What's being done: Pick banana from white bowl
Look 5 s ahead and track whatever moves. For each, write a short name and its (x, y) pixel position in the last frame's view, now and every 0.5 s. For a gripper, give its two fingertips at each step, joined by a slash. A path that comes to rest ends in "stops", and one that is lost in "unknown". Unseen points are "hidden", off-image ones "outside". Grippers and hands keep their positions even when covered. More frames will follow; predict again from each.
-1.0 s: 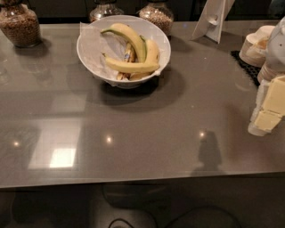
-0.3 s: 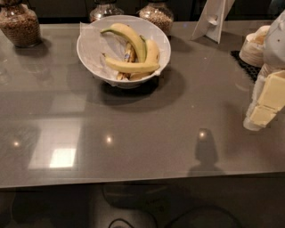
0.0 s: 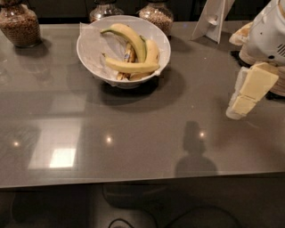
robot gripper with cream fingers: (239, 113)/(232, 117) (200, 90)/(195, 93) (162, 72)/(157, 73) (147, 71)/(143, 73) (138, 68)/(134, 68) (133, 66)/(131, 63) (131, 69)/(131, 61) (130, 73)/(132, 58) (130, 78)/(133, 60) (130, 79)/(132, 63) (130, 78)/(131, 64)

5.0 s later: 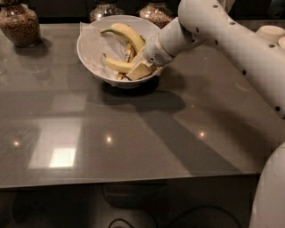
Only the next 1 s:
yellow banana: (132, 67) (136, 60) (139, 53)
robot gripper with cream fingers: (130, 78)/(131, 64) (134, 71)/(136, 57) (139, 65)/(141, 49)

